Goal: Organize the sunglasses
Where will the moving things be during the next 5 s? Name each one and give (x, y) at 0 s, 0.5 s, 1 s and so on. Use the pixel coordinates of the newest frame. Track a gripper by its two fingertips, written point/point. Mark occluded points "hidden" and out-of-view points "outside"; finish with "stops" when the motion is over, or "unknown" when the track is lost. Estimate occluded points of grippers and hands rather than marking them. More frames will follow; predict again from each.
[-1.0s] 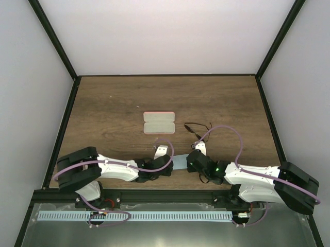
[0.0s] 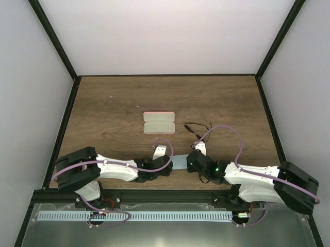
light blue cleaning cloth: (178, 162) (178, 162) (176, 162) (176, 163) (175, 161) (174, 158) (168, 151) (164, 140) (160, 130) stops
left gripper: (172, 162)/(171, 167) (172, 163)/(171, 166) (172, 163)/(171, 166) (171, 163)/(170, 166) (170, 162)/(169, 165) (170, 160)/(169, 163) (165, 153)/(164, 156) (160, 142)/(159, 145) (156, 132)/(155, 135) (157, 127)/(157, 130) (156, 128)/(155, 131)
right gripper: (187, 163)/(187, 166) (185, 163)/(186, 166) (184, 163)/(185, 166) (183, 163)/(184, 166) (182, 162)/(183, 165) (180, 160)/(180, 163) (174, 153)/(174, 156) (169, 142)/(169, 145) (165, 132)/(165, 135) (164, 128)/(164, 131) (163, 129)/(164, 132)

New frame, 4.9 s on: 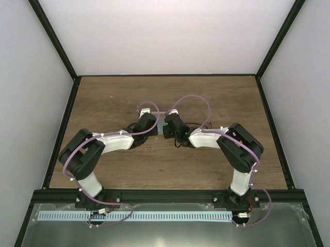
left gripper: (156, 128)/(156, 131) (154, 129)/(153, 132) (153, 130)/(153, 133) (153, 130)/(152, 134) (153, 130)/(152, 134) (153, 129)/(153, 134) (154, 128)/(154, 133) (158, 129)/(158, 135) (155, 129)/(155, 134) (158, 130)/(158, 137) (170, 134)/(168, 144)
right gripper: (163, 129)/(164, 132) (163, 129)/(164, 132) (164, 130)/(164, 133) (164, 130)/(164, 133) (163, 129)/(164, 133) (164, 128)/(165, 133) (164, 128)/(165, 133) (162, 127)/(163, 134) (166, 124)/(167, 131) (171, 122)/(172, 131) (192, 130)/(191, 141)

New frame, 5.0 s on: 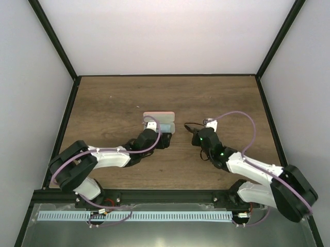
dark sunglasses: (198, 132) (198, 132) (198, 132) (197, 131) (194, 133) (192, 136) (192, 137) (192, 138) (191, 139) (191, 140) (190, 141)
left gripper: (171, 134)/(169, 144) (175, 136)/(172, 146) (175, 138)/(172, 148) (175, 138)/(172, 148) (175, 138)/(172, 148) (175, 138)/(172, 149) (174, 139)/(171, 149) (173, 139)/(170, 149) (172, 140)/(170, 150) stops
right gripper: (194, 131)/(192, 142) (200, 134)/(198, 144) (198, 136)/(196, 145) (196, 138)/(195, 146) (193, 139)/(193, 146) (194, 136)/(195, 141) (193, 136)/(193, 141) (190, 136)/(190, 141) (190, 137)/(190, 142) (192, 138)/(192, 143) (193, 142)/(193, 147)

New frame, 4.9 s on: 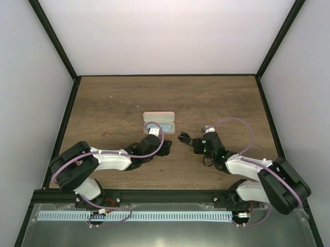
left gripper: (172, 142)/(169, 151) (172, 142)/(169, 152) (170, 141)/(167, 151) (162, 137)/(161, 147) (153, 132)/(153, 142) (144, 128)/(145, 138) (140, 123)/(141, 135) (143, 131)/(141, 143) (148, 136)/(144, 148) (151, 135)/(147, 148) (147, 130)/(146, 142)
right gripper: (193, 142)/(194, 146) (189, 145)/(190, 149) (185, 143)/(187, 147) (184, 140)/(185, 145) stops

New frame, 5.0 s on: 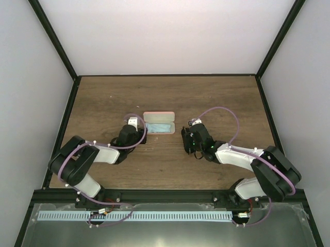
light blue cleaning cloth: (158, 128) (158, 128) (158, 128) (165, 132) (166, 132) (166, 132) (166, 132) (166, 133) (167, 133) (168, 132) (171, 132)
pink glasses case: (159, 123) (159, 123) (159, 123) (165, 127) (166, 127) (166, 127) (166, 127) (166, 127) stops
left gripper: (147, 129)/(146, 141) (148, 129)/(148, 139) (148, 129)/(148, 139) (154, 133)/(154, 143) (157, 136)/(157, 146) (146, 129)/(148, 139) (136, 114)/(138, 123) (146, 112)/(148, 118) (157, 112)/(158, 116) (157, 118)/(157, 122) (159, 125)/(159, 129)

